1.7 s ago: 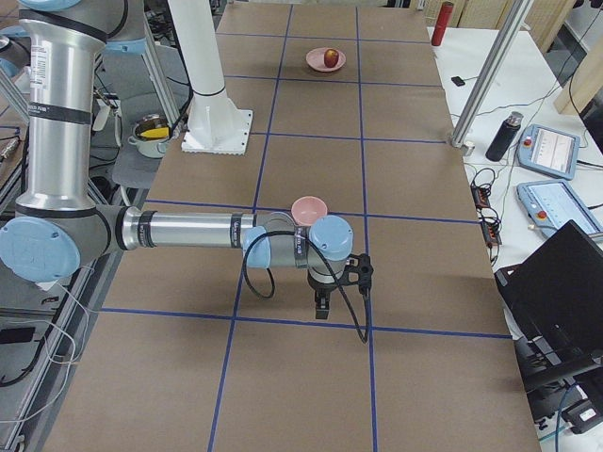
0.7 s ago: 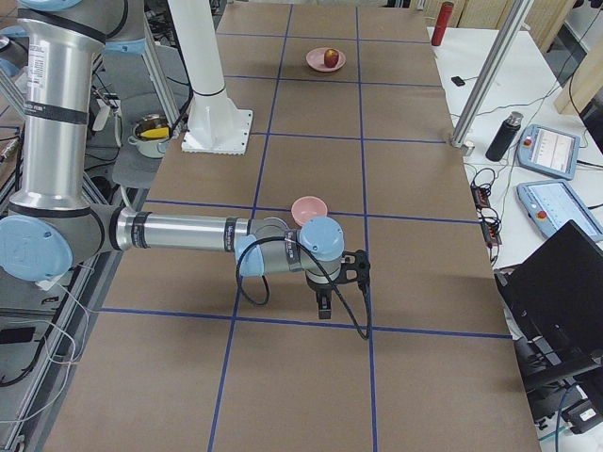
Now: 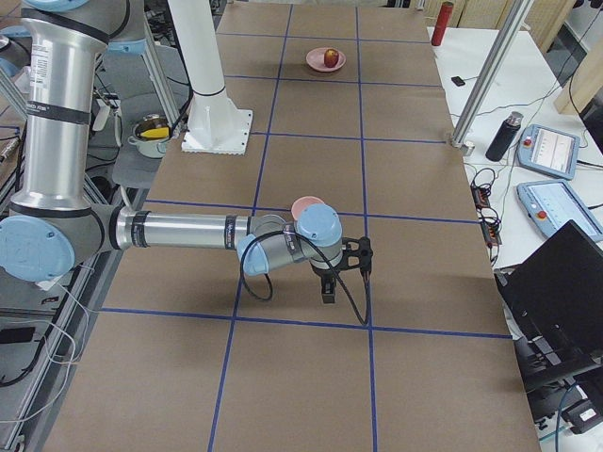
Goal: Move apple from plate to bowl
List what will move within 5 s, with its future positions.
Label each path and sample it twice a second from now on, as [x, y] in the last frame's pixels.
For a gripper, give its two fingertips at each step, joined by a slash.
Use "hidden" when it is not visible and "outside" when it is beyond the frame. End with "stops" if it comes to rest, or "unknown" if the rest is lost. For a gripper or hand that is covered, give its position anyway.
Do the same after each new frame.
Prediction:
pink bowl: [309, 211] hidden hidden [309, 211] [309, 211] [310, 209] [314, 202] [328, 177] [342, 151] [354, 130] [355, 129]
robot's left gripper: outside outside outside outside outside [345, 1]/[345, 5] [344, 20]/[343, 24] [338, 36]/[336, 42] [334, 44]/[332, 51] [331, 51]/[329, 59] [332, 54]/[329, 63]
robot's right gripper: [331, 263]/[331, 295] [331, 238]/[329, 266] [324, 218]/[321, 243] [318, 211]/[316, 234] [312, 214]/[311, 234] [310, 225]/[310, 229] [312, 216]/[312, 217] [337, 176]/[337, 177] [347, 144]/[347, 145] [351, 139]/[351, 140] [352, 138]/[352, 139]

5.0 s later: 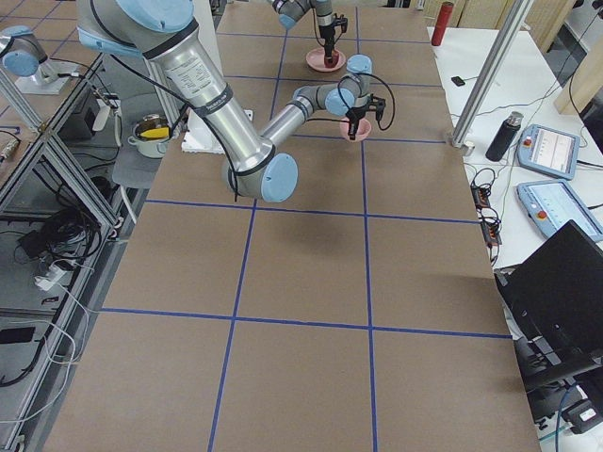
red apple: [331, 58] [331, 58] [331, 58] [331, 58] [331, 57] [332, 62] [338, 80] [343, 98] [347, 109] [351, 119] [355, 130]
robot's left gripper: [332, 54]/[329, 63] [333, 55]/[330, 65] [333, 55]/[331, 65] [333, 56]/[331, 64] [333, 56]/[331, 64] [333, 49]/[331, 58] [333, 62]/[332, 71] [344, 94]/[345, 104] [356, 111]/[358, 122] [359, 119]/[360, 131] [357, 124]/[358, 136]
robot's right gripper: [352, 138]/[352, 139] [352, 139]/[352, 140] [353, 138]/[353, 139] [353, 139]/[353, 139] [354, 130]/[352, 138] [352, 130]/[348, 148] [333, 182]/[334, 204] [312, 235]/[316, 261] [303, 248]/[307, 275] stops

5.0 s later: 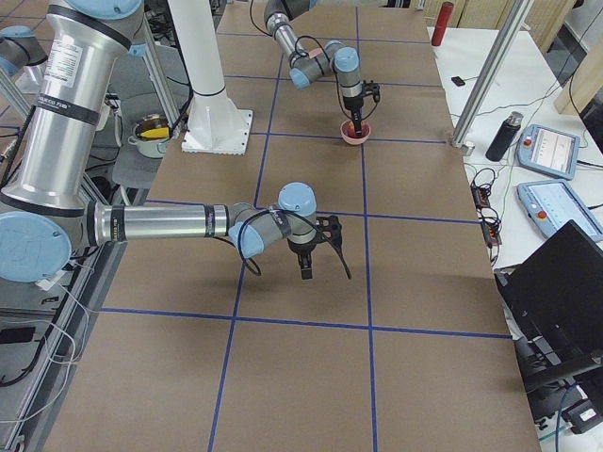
robot's left gripper: [357, 124]/[358, 135] [356, 123]/[358, 136] [350, 98]/[350, 110] [347, 42]/[342, 53] [349, 11]/[343, 20] outside/[344, 0] outside outside outside/[344, 1] stops
robot's right gripper: [303, 248]/[307, 274] [303, 248]/[307, 274] [305, 247]/[309, 273] [320, 240]/[323, 267] [329, 244]/[333, 272] [332, 257]/[336, 287] [329, 265]/[332, 295] [330, 266]/[334, 296] [329, 267]/[333, 297] [323, 273]/[327, 303] [324, 273]/[329, 304]

